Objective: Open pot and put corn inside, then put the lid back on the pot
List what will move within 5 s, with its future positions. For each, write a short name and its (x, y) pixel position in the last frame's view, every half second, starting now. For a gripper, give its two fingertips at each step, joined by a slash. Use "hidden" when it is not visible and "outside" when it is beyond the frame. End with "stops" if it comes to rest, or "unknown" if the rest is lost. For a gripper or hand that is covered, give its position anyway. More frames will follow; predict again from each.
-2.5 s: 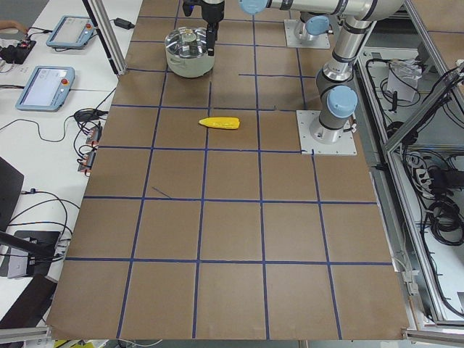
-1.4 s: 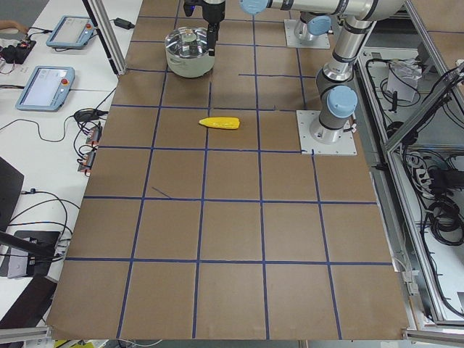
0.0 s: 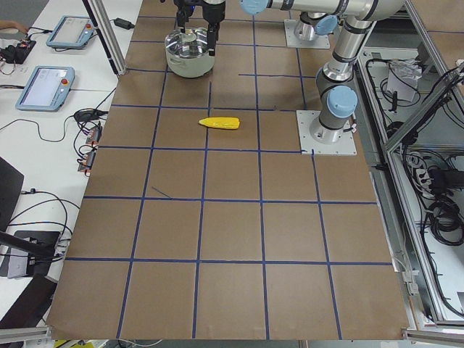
glass pot lid: (188, 41) (188, 41) (188, 41) (188, 41) (188, 40) (190, 30) (193, 14) (203, 3) (210, 0) (213, 0) (216, 0)
robot's left gripper: (212, 56)/(215, 42) (212, 56)/(215, 42) (212, 56)/(215, 42) (212, 56)/(215, 42) (212, 56)/(215, 42) (210, 60)/(213, 46) (209, 80)/(212, 65) (217, 110)/(220, 94) (223, 125)/(225, 110) (225, 130)/(226, 116) (221, 123)/(222, 116)
robot's right gripper: (184, 34)/(187, 23) (184, 37)/(187, 27) (186, 39)/(189, 29) (187, 40)/(189, 33) (188, 39)/(190, 33) (189, 35)/(191, 29) (194, 11)/(196, 6) outside outside stops

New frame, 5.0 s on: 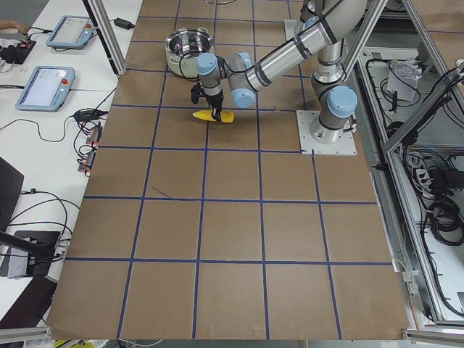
yellow corn cob: (214, 116) (200, 83) (186, 50) (186, 42) (189, 48) (191, 54) stops
robot's left gripper: (220, 121)/(220, 115) (204, 86)/(204, 82) (191, 53)/(191, 50) (191, 44)/(191, 40) (190, 52)/(191, 46) (187, 49)/(188, 36) (188, 47)/(188, 32) (212, 52)/(212, 37) (218, 52)/(218, 38) (210, 50)/(211, 35) (212, 52)/(214, 37)

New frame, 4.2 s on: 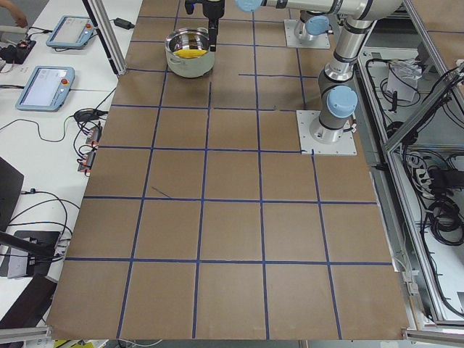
robot's right gripper: outside outside outside outside (194, 9)/(195, 3) (190, 22)/(191, 16) (189, 30)/(190, 24) (189, 33)/(190, 28) (188, 36)/(189, 30) stops

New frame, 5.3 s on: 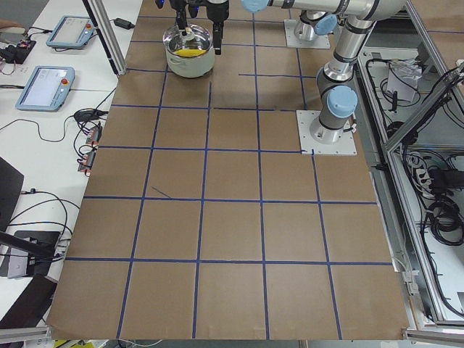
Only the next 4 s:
robot's right gripper: (185, 36)/(187, 28) (186, 36)/(187, 30) (187, 36)/(188, 31) (187, 36)/(188, 31) (187, 37)/(188, 31) (186, 36)/(187, 30) (180, 21)/(182, 13) outside outside

